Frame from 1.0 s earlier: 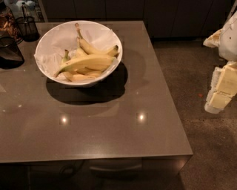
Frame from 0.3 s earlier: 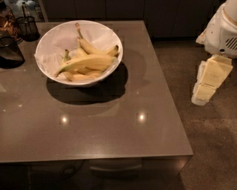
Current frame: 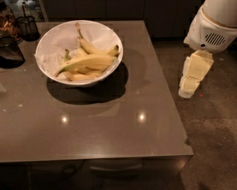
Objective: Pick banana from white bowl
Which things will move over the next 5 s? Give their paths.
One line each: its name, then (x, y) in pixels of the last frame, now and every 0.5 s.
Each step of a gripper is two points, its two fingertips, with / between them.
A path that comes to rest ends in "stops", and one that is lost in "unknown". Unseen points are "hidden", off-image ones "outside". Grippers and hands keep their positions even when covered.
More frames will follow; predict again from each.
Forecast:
robot gripper with cream fingers: (185, 96)/(185, 42) (169, 89)/(170, 42) (158, 87)/(160, 42) (141, 84)/(143, 41) (132, 82)/(134, 40) (127, 80)/(129, 39) (117, 73)/(119, 36) (108, 70)/(110, 35) (99, 68)/(101, 35) (94, 68)/(96, 37) (89, 68)/(91, 38)

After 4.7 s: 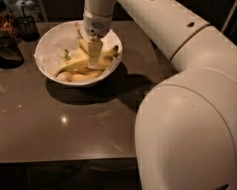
yellow banana with green stem: (86, 63) (86, 63) (86, 63) (86, 63) (85, 65) (85, 67) (84, 66) (82, 65) (78, 64) (75, 65) (71, 66)
robot gripper with cream fingers: (92, 68)/(94, 37) (87, 69)/(89, 39) (81, 70)/(84, 40) (79, 71)/(82, 47) (80, 71)/(82, 55) (81, 70)/(82, 61) (80, 68)/(81, 60) (78, 66)/(80, 58) (76, 62)/(77, 55) (74, 63)/(76, 55) (71, 64)/(73, 56)

